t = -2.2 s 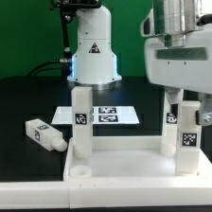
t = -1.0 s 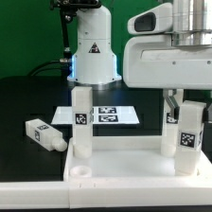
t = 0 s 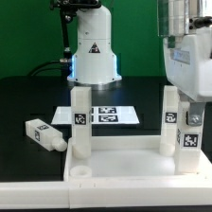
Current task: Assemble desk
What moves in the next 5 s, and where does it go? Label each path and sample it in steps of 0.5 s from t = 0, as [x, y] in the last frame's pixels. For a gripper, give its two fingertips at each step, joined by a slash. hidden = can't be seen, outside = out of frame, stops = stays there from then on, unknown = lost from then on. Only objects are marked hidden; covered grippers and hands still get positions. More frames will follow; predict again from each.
gripper: [188, 117]/[195, 123] [175, 114]/outside [172, 116]/outside [180, 117]/[206, 118] [182, 116]/[197, 120] [186, 116]/[191, 121] [191, 116]/[195, 123] [176, 117]/outside [172, 118]/outside [183, 117]/[197, 122] [185, 117]/[194, 122]

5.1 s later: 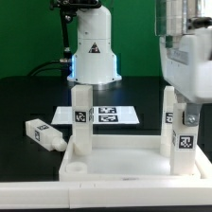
gripper: [185, 118]/[191, 123] [187, 117]/[191, 124] [178, 91]/[201, 94] [177, 92]/[201, 95] [138, 78]/[167, 76] [130, 77]/[168, 72] [63, 68]/[108, 63] [54, 68]/[98, 65] [32, 84]/[66, 79] [30, 86]/[64, 81] [23, 119]/[54, 112]

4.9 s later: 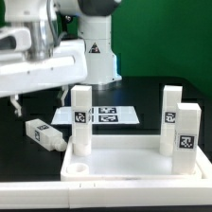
white table leg: [46, 135] [46, 135] [46, 135] [46, 129] [44, 121] [41, 116] [35, 116] [36, 119] [37, 120] stops
gripper: [24, 116]/[54, 109] [21, 122]/[51, 116] [29, 134]/[58, 128] [34, 131]/[46, 127] [29, 115]/[36, 111] [36, 119]/[36, 114] [29, 117]/[24, 112] [40, 122]/[30, 118] [44, 124]/[24, 114] [33, 115]/[31, 101] [28, 117]/[37, 103]

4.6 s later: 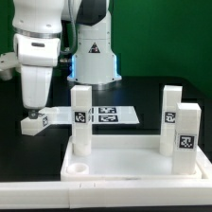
gripper: [32, 116]/[32, 102] [27, 116]/[38, 104] [16, 115]/[44, 108] [14, 114]/[45, 111] [17, 115]/[46, 116] [16, 114]/[41, 115] [17, 116]/[41, 118] [15, 119]/[39, 121] [22, 117]/[45, 120] [25, 119]/[47, 125] [31, 120]/[41, 123]

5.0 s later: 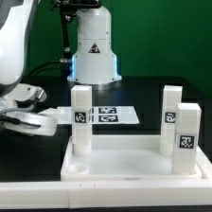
white table leg: [41, 121] [33, 100] [21, 97] [27, 86] [53, 83] [66, 92] [71, 106] [76, 121] [77, 128] [77, 129] [78, 131]
white table leg: [186, 139] [186, 139] [186, 139] [186, 139] [186, 139] [186, 139] [186, 139] [186, 139] [185, 137] [184, 134] [183, 133]
white square tabletop: [131, 159] [131, 159] [131, 159] [131, 159] [131, 159] [131, 159] [131, 159] [131, 159] [129, 159] [127, 158] [126, 158]
gripper: [31, 120]/[41, 123] [22, 100]/[33, 99] [3, 80]/[16, 78] [5, 81]/[21, 80] [53, 65]/[73, 63] [59, 82]/[79, 81] [67, 99]/[87, 99] [70, 108]/[89, 109] [68, 111]/[87, 111] [67, 112]/[86, 112] [71, 112]/[90, 113]

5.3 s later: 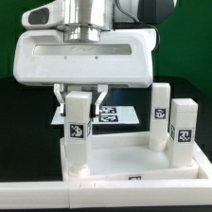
white table leg: [78, 133] [76, 138] [74, 137] [71, 137] [72, 137] [78, 138] [80, 138] [81, 138] [81, 139] [82, 139] [82, 139]
gripper: [70, 115]/[90, 116] [68, 121]/[87, 122] [60, 121]/[99, 123] [50, 111]/[93, 111] [61, 114]/[89, 115] [68, 114]/[83, 116] [78, 114]/[78, 119] [72, 114]/[94, 121] [63, 114]/[104, 116] [66, 115]/[98, 114] [74, 113]/[82, 118]

